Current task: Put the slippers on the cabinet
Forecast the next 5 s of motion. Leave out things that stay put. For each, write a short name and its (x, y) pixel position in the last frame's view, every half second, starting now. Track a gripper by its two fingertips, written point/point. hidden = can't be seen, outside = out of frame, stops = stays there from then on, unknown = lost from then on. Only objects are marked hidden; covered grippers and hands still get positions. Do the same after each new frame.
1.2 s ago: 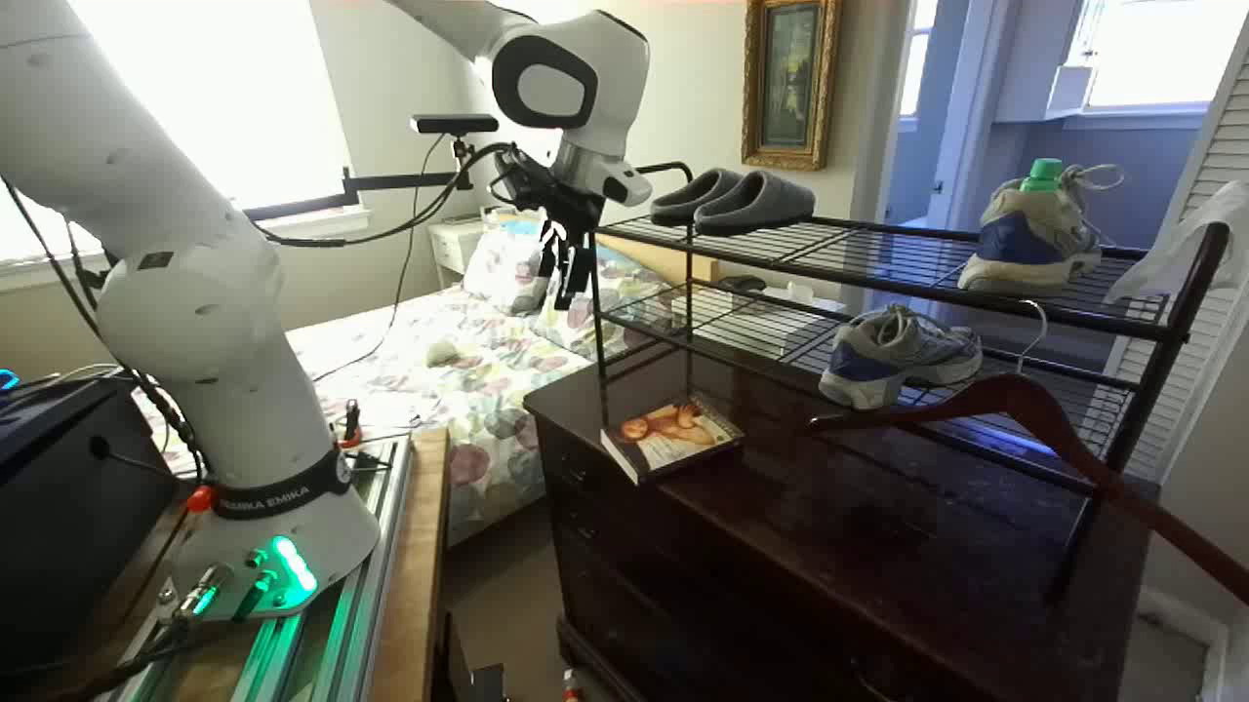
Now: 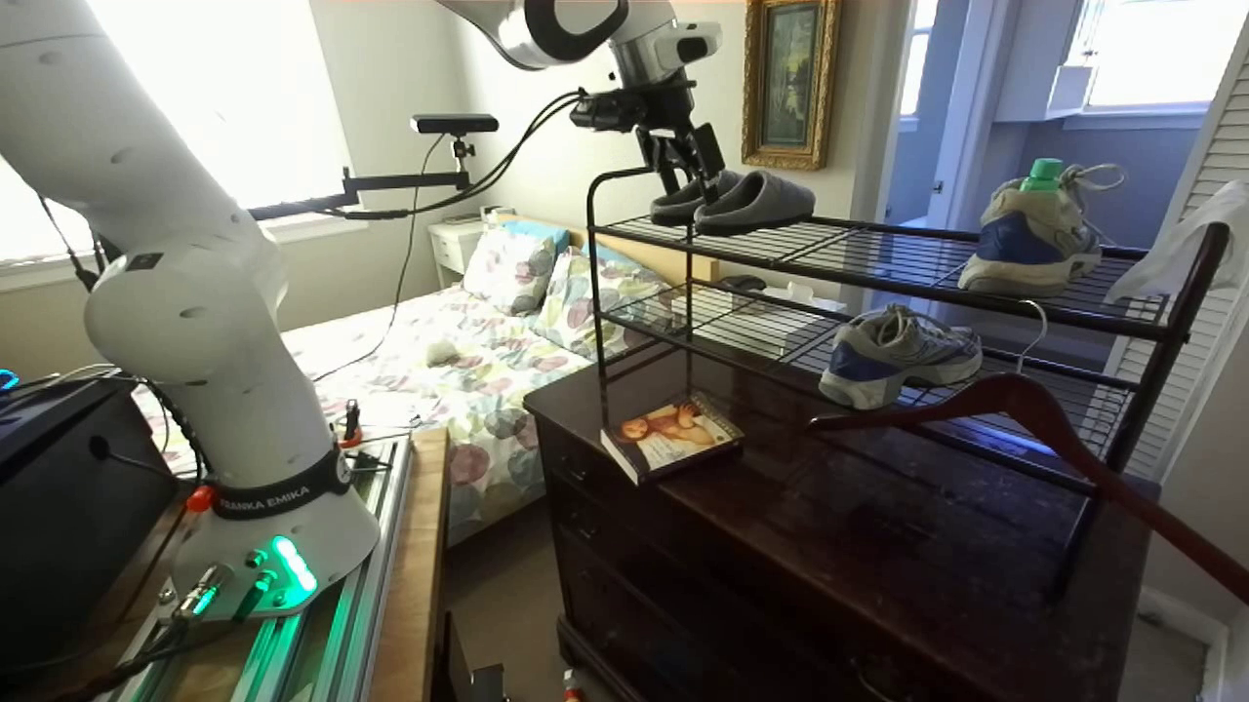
gray slipper: (755, 203) (755, 203) (755, 203) (755, 203) (755, 203) (755, 203) (757, 203) (764, 201) (717, 136) (648, 164) (577, 207)
gray slipper: (705, 197) (705, 197) (705, 197) (705, 197) (705, 197) (705, 197) (713, 199) (725, 199) (678, 137) (619, 163) (559, 203)
gripper: (712, 203)/(677, 194) (764, 177)/(724, 171) (773, 181)/(733, 175) (753, 179)/(715, 172) (749, 192)/(712, 186) (749, 199)/(713, 196) (757, 207)/(735, 206) (758, 206)/(753, 206) (715, 138)/(711, 139) (646, 162)/(643, 162) (563, 198)/(560, 197)

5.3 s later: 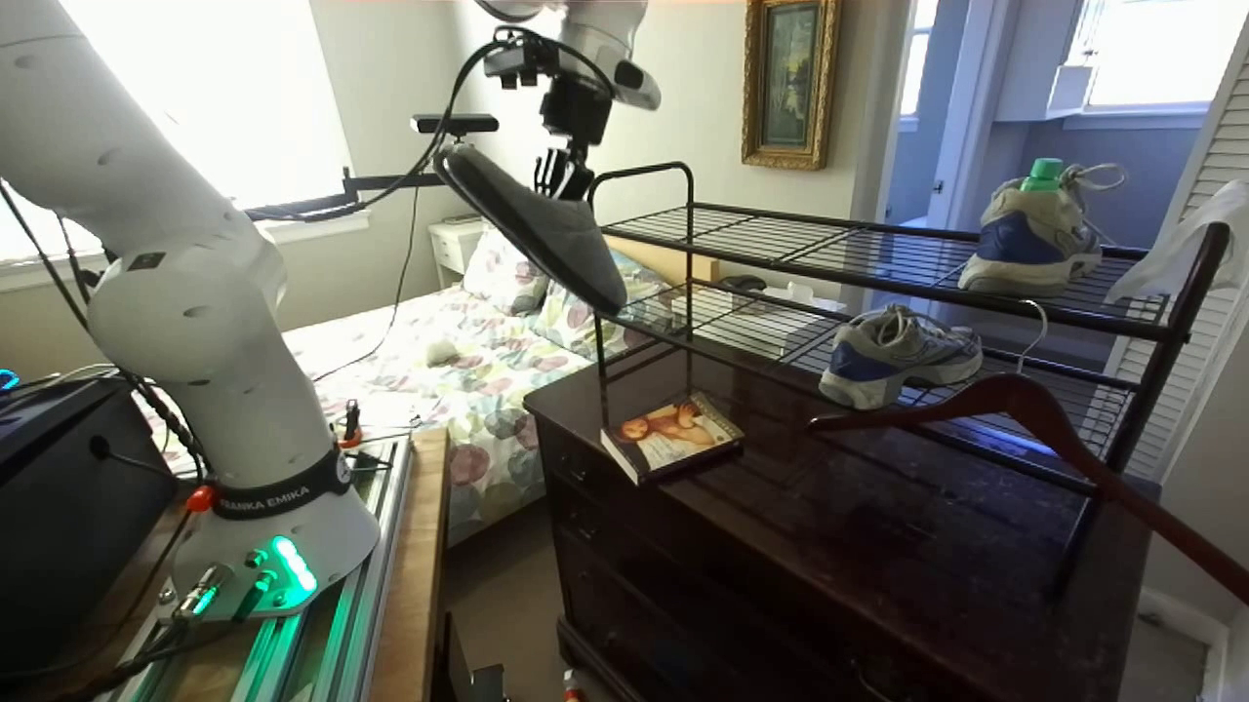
gray slipper: (539, 230) (561, 307) (583, 384) (619, 437) (674, 472) (709, 479) (710, 492) (745, 496) (766, 496) (793, 495) (805, 499)
gray slipper: (527, 224) (542, 296) (556, 367) (582, 416) (623, 448) (645, 460) (648, 467) (680, 477) (701, 480) (726, 477) (738, 477)
gripper: (545, 242)/(542, 241) (542, 384)/(539, 381) (591, 425)/(587, 424) (604, 433)/(600, 431) (670, 475)/(664, 472) (693, 481)/(686, 479) (694, 490)/(687, 488) (734, 491)/(728, 489) (736, 490)/(730, 489) (784, 478)/(777, 477) (806, 474)/(800, 472)

